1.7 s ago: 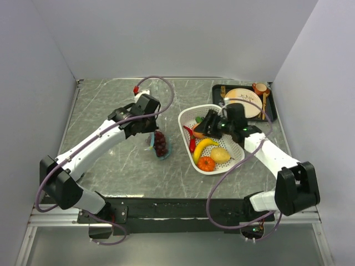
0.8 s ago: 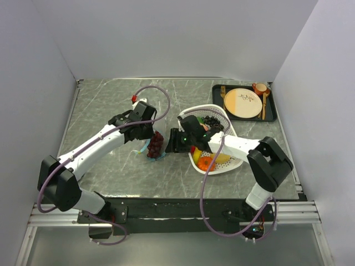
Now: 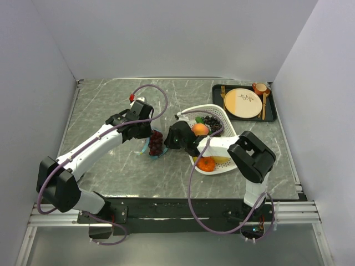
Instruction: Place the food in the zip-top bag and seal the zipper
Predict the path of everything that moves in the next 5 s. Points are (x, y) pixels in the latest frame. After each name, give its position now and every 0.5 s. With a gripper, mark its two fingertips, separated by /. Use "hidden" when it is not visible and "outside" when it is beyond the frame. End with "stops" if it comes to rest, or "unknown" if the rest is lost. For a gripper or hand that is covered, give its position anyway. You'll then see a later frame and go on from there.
clear zip-top bag with blue zipper: (154, 140) (144, 136) (135, 131) (134, 134) (145, 147) stops
red grape bunch: (156, 144) (141, 142) (127, 140) (124, 146) (137, 160) stops
small orange pumpkin: (206, 164) (206, 164) (206, 164) (206, 164) (206, 164) (206, 164) (207, 164) (209, 164) (211, 165) stops
robot's left gripper: (149, 134)/(149, 134) (147, 130)/(147, 130) (134, 110)/(134, 110) (131, 116)/(131, 116) (146, 132)/(146, 132) (153, 130)/(153, 130) (155, 129)/(155, 129) stops
robot's right gripper: (165, 142)/(167, 142) (162, 133)/(162, 133) (157, 105)/(157, 105) (149, 126)/(149, 126) (162, 127)/(164, 127) (182, 117)/(192, 118) (211, 123)/(222, 127) (213, 126)/(225, 129) (212, 128)/(223, 130) (216, 127)/(217, 128) (218, 115)/(220, 115)

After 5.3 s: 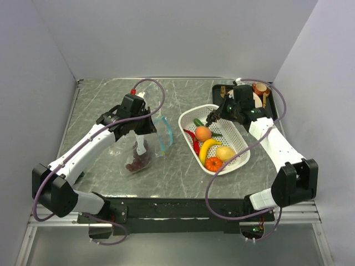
clear zip-top bag with blue zipper: (146, 145) (146, 145) (149, 144) (148, 143) (148, 143) (148, 143) (148, 143) (147, 142) (146, 124) (132, 121) (133, 145)
red grape bunch: (139, 158) (139, 158) (141, 155) (141, 154) (141, 154) (140, 154) (140, 154) (139, 154) (150, 140) (134, 138) (122, 158)
black grape bunch: (212, 117) (187, 120) (164, 131) (157, 132) (164, 137) (164, 136) (163, 136) (163, 136) (145, 122) (126, 129) (116, 152)
robot's left gripper: (156, 131)/(156, 131) (156, 131)/(156, 131) (155, 128)/(155, 128) (151, 126)/(151, 126) (150, 126)/(150, 126) (147, 125)/(147, 125) (146, 125)/(146, 125) (144, 125)/(144, 125) (129, 120)/(129, 120) (109, 119)/(109, 119) (130, 128)/(130, 128)
robot's right gripper: (216, 113)/(217, 113) (191, 112)/(193, 113) (166, 124)/(167, 125) (152, 129)/(156, 130) (164, 123)/(176, 123) (177, 125)/(183, 126) (173, 133)/(178, 133) (171, 136)/(171, 136) (154, 116)/(154, 116) (141, 106)/(141, 106) (159, 140)/(159, 140)

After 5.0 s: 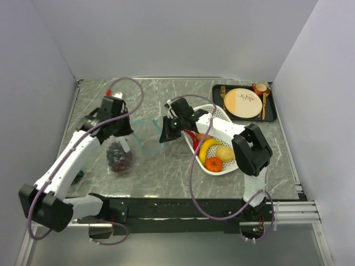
yellow pear: (225, 154) (225, 154) (225, 154) (225, 154) (223, 151) (221, 148) (219, 146) (219, 144) (220, 144) (221, 142) (220, 137)
robot's left gripper: (131, 130)/(131, 130) (140, 132)/(140, 132) (144, 129)/(144, 129) stops
robot's right gripper: (160, 141)/(160, 141) (169, 126)/(177, 126) (203, 127)/(216, 131) (216, 139)/(234, 145) (217, 149)/(234, 156) (214, 143)/(227, 150) (214, 144)/(228, 149) (216, 134)/(229, 139) (212, 136)/(226, 147) (214, 139)/(226, 150) (217, 132)/(229, 141)

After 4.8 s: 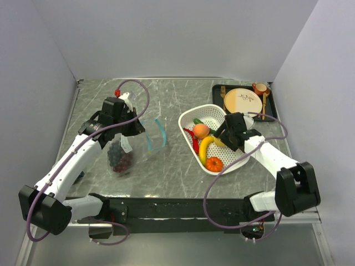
yellow pear: (222, 140) (208, 132) (171, 129) (158, 136) (154, 142) (141, 145) stops
robot's right gripper: (217, 136)/(228, 144) (204, 128)/(216, 133) (165, 131)/(176, 132) (150, 135)/(162, 135) (147, 144)/(158, 142) (144, 141)/(158, 138) (171, 127)/(187, 128) (197, 125)/(214, 129) (198, 127)/(214, 133) (200, 126)/(216, 133) (196, 128)/(210, 135)

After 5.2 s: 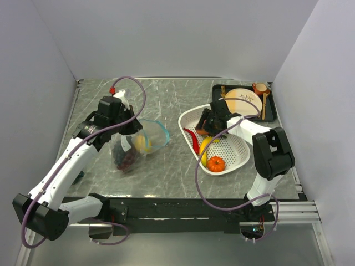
orange peach: (204, 128) (204, 128) (204, 128) (203, 128) (190, 129) (176, 130) (158, 136) (155, 140) stops
robot's right gripper: (197, 129)/(208, 134) (197, 126)/(213, 132) (197, 125)/(212, 129) (199, 125)/(211, 128) (196, 125)/(208, 128) (172, 125)/(183, 127) (152, 134)/(163, 134) (143, 132)/(154, 132) (143, 133)/(157, 133) (185, 113)/(202, 117) (206, 130)/(223, 130)

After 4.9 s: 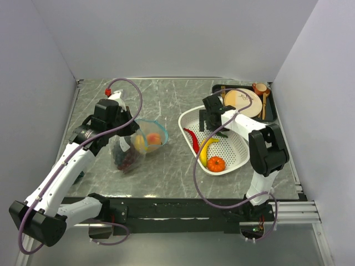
green cucumber: (214, 129) (214, 129) (213, 129) (202, 132) (178, 140) (168, 141) (155, 136) (135, 141) stops
robot's right gripper: (205, 131)/(222, 130) (209, 129)/(221, 129) (210, 131)/(213, 131) (204, 120)/(207, 120) (173, 143)/(176, 142) (162, 148)/(164, 146) (150, 137)/(153, 135) (138, 138)/(143, 138) (153, 129)/(164, 127) (195, 132)/(209, 134) (200, 144)/(209, 145)

